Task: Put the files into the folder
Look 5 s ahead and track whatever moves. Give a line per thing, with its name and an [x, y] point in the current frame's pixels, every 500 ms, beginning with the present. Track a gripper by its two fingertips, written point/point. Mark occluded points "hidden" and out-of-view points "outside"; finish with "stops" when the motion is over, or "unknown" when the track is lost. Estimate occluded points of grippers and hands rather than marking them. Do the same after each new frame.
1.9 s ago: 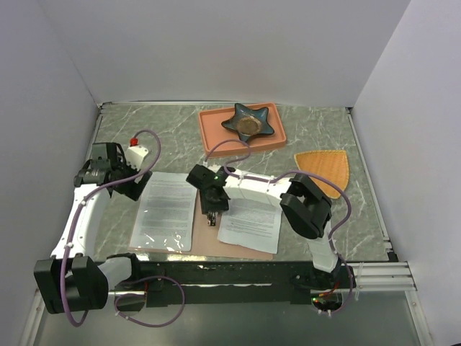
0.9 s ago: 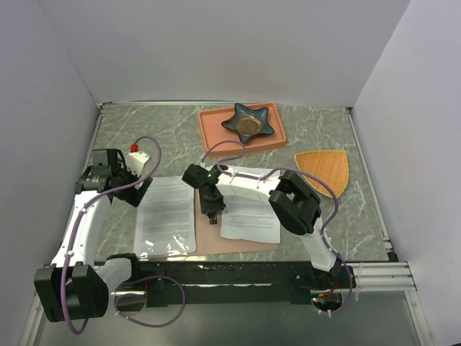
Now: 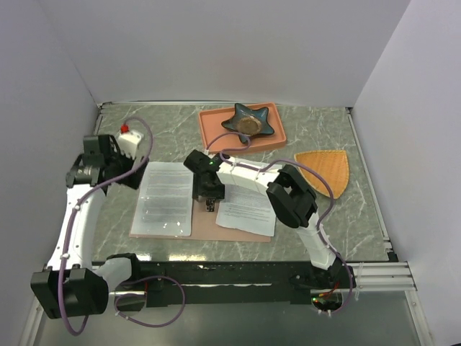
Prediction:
open brown folder with metal clip: [204, 201] [204, 201] [204, 201] [204, 201] [204, 201] [204, 201] [204, 201] [202, 199] [199, 196] stops
robot's left gripper: [118, 167]/[142, 178] [134, 157]/[147, 161] [161, 176]/[179, 183] [190, 182]/[203, 189] [198, 189]/[204, 192] [198, 190]/[203, 192] [197, 187]/[206, 192] [200, 194]/[203, 195] [194, 193]/[202, 197] [195, 201]/[197, 202] [196, 195]/[197, 196]
robot's right gripper: [199, 200]/[215, 201] [207, 182]/[216, 182] [211, 201]/[221, 199] [209, 203]/[213, 203] [209, 208]/[212, 209] [209, 205]/[210, 205] [213, 209]/[214, 209] [213, 208]/[213, 208] [208, 203]/[208, 203] stops

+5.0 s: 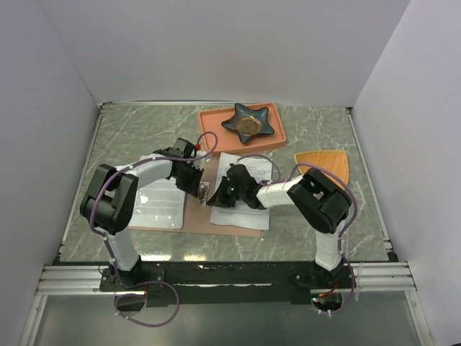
open brown folder with metal clip: [198, 194] [207, 197] stops
white printed paper sheets: [242, 190] [249, 208] stops
robot's left gripper: [196, 195]/[197, 196] [205, 198]/[207, 199] [204, 198]/[207, 200] [202, 199]/[204, 200] [204, 200]/[206, 201] [197, 199]/[200, 201] [198, 196]/[202, 199] [202, 201]/[204, 202] stops
robot's right gripper: [209, 203]/[209, 203] [214, 206]/[214, 206] [216, 203]/[216, 203] [222, 197]/[223, 197] [220, 191]/[221, 191] [221, 192]/[226, 194] [214, 202]/[217, 203] [213, 205]/[215, 205] stops

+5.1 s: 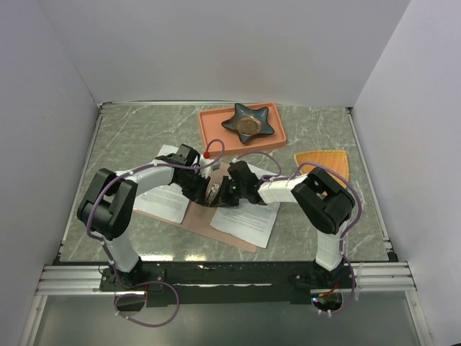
robot's left gripper: [204, 204]/[205, 204] [204, 205]/[204, 205] [206, 204]/[206, 204] [208, 187]/[209, 187] [181, 174]/[185, 175] [177, 185]/[178, 185] [175, 188]/[176, 188] [172, 194]/[173, 194] [167, 170]/[175, 175] [168, 173]/[175, 178] [168, 176]/[175, 181]
robot's right gripper: [212, 205]/[212, 205] [212, 205]/[212, 205] [212, 205]/[212, 205] [211, 205]/[211, 205] [212, 203]/[212, 203] [202, 200]/[202, 200] [203, 188]/[203, 188] [205, 174]/[212, 175] [244, 166]/[262, 172] [272, 207]/[288, 216] [265, 205]/[275, 211]

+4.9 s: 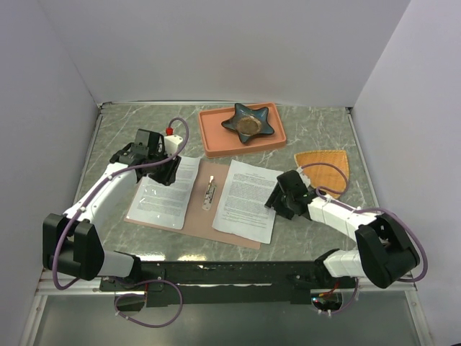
white printed paper sheets: [247, 201] [246, 202] [242, 203] [233, 205] stops
robot's left gripper: [168, 176]/[175, 181] [168, 177]/[175, 182] [167, 180]/[175, 184] [167, 180]/[175, 184] [167, 180]/[175, 184] [167, 180]/[175, 184] [167, 180]/[174, 184] [167, 180]/[175, 184] [167, 179]/[174, 183] [167, 178]/[175, 182] [166, 186]/[172, 189]
robot's right gripper: [266, 206]/[277, 213] [270, 212]/[270, 212] [266, 211]/[266, 211] [258, 209]/[258, 209] [262, 207]/[262, 207] [260, 207]/[260, 207] [259, 207]/[259, 207] [257, 206]/[257, 206] [250, 208]/[264, 209] [240, 194]/[257, 195] [209, 162]/[222, 165]

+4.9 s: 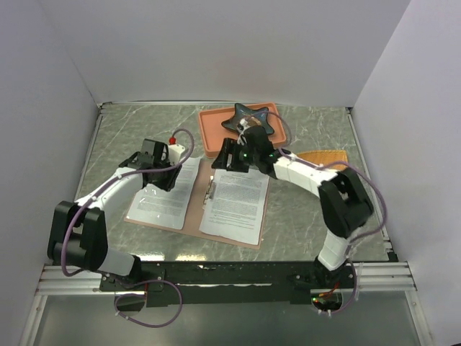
robot's left gripper: [168, 182]/[174, 186] [165, 185]/[169, 188] [165, 189]/[167, 191] [165, 190]/[167, 190] [165, 190]/[167, 190] [165, 190]/[167, 190] [164, 190]/[165, 191] [164, 191]/[165, 191] [161, 190]/[164, 192] [167, 162]/[185, 172] [193, 147]/[214, 156]
robot's right gripper: [213, 166]/[227, 168] [206, 162]/[217, 167] [204, 165]/[215, 170] [204, 170]/[213, 175] [202, 170]/[210, 175] [202, 170]/[209, 175] [199, 173]/[206, 178] [197, 178]/[204, 183] [195, 179]/[201, 183] [208, 181]/[208, 181] [221, 191]/[231, 187]

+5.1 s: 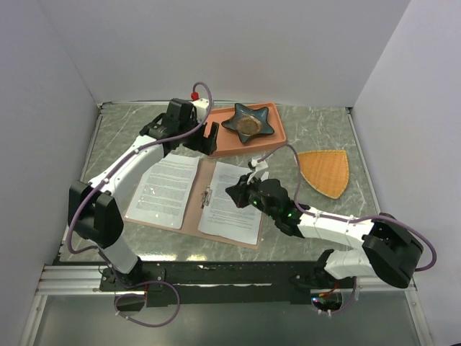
robot's left gripper: [196, 141]/[216, 149] [184, 150]/[206, 157] [192, 163]/[212, 170] [197, 168]/[216, 176] [203, 173]/[221, 183] [202, 178]/[219, 189] [207, 171]/[226, 181] [206, 175]/[224, 184] stops
robot's right gripper: [226, 189]/[226, 189] [222, 196]/[223, 195] [214, 193]/[214, 193] [211, 195]/[211, 195] [214, 185]/[214, 185] [211, 188]/[211, 188] [207, 188]/[207, 188] [201, 184]/[201, 184] [199, 189]/[199, 189] [196, 192]/[196, 192] [196, 195]/[196, 195]

